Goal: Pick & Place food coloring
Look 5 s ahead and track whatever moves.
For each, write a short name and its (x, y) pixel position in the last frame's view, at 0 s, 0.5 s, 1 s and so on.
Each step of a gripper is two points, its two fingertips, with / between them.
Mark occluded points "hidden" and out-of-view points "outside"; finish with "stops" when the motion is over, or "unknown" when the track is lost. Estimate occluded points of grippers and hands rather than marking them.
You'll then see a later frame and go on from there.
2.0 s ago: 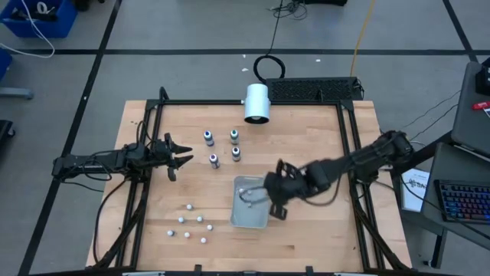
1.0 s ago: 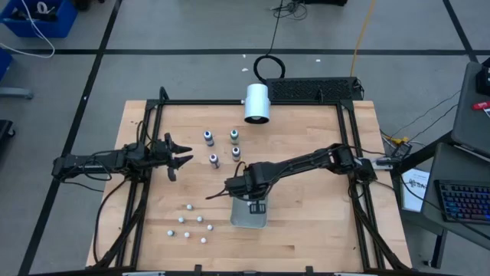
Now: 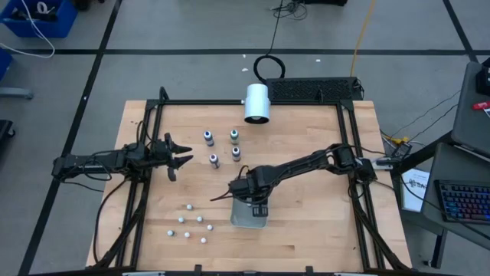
robot's left gripper: (193, 149)/(194, 156) (193, 149)/(194, 156) (193, 149)/(194, 156) (193, 149)/(194, 156) (193, 149)/(194, 156) (193, 148)/(194, 155) (193, 148)/(194, 154) (194, 151)/(195, 157) (192, 189)/(194, 196) (187, 203)/(190, 210) (187, 204)/(191, 211)
robot's right gripper: (259, 199)/(258, 194) (258, 199)/(259, 190) (282, 180)/(284, 170) (301, 167)/(304, 159) (302, 163)/(303, 155) (306, 155)/(307, 147) (308, 149)/(310, 141) stops

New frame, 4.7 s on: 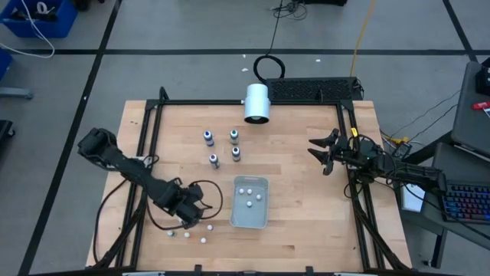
robot's left gripper: (187, 201)/(190, 208) (188, 205)/(192, 212) (187, 205)/(190, 212) (188, 204)/(191, 210) (188, 204)/(191, 210) (188, 204)/(191, 210) (188, 204)/(191, 210) (189, 206)/(190, 208) (195, 203)/(196, 206) (222, 188)/(223, 191) (240, 195)/(239, 198)

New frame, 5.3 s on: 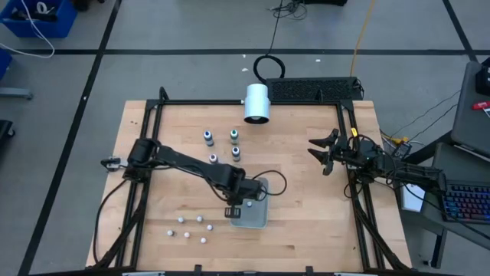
robot's left gripper: (239, 196)/(239, 199) (237, 194)/(236, 197) (238, 197)/(237, 200) (239, 196)/(238, 202) (240, 195)/(239, 201) (216, 199)/(217, 205) (212, 223)/(212, 230) (210, 223)/(210, 229) (212, 224)/(212, 231) (213, 228)/(212, 234) (212, 229)/(212, 235)

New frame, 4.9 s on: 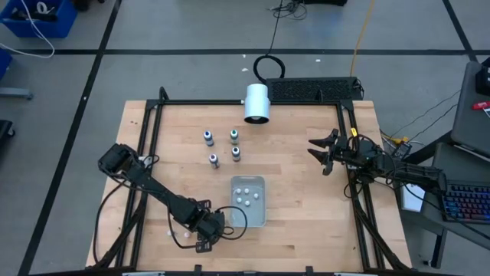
robot's left gripper: (212, 229)/(212, 235) (212, 229)/(212, 235) (212, 230)/(212, 234) (217, 209)/(217, 213) (237, 189)/(236, 193) (238, 184)/(237, 187) (240, 181)/(239, 184) (240, 184)/(239, 188) (239, 186)/(239, 189) (242, 183)/(241, 193) (240, 179)/(239, 190)

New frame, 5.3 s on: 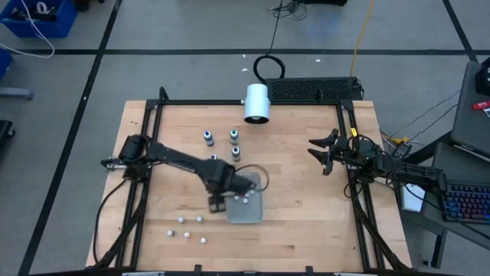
robot's left gripper: (214, 187)/(215, 199) (204, 210)/(204, 223) (196, 214)/(197, 226) (198, 213)/(198, 226) (198, 213)/(199, 225) (199, 217)/(199, 220) (206, 213)/(206, 216) (229, 191)/(229, 195) (232, 189)/(232, 192) (234, 193)/(234, 196) (230, 198)/(229, 201)

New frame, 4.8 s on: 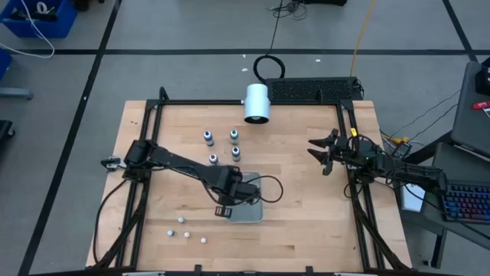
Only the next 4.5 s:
robot's left gripper: (231, 193)/(230, 196) (236, 205)/(235, 209) (235, 205)/(235, 208) (236, 203)/(234, 208) (238, 199)/(236, 211) (219, 216)/(218, 230) (210, 232)/(210, 245) (203, 233)/(203, 246) stops

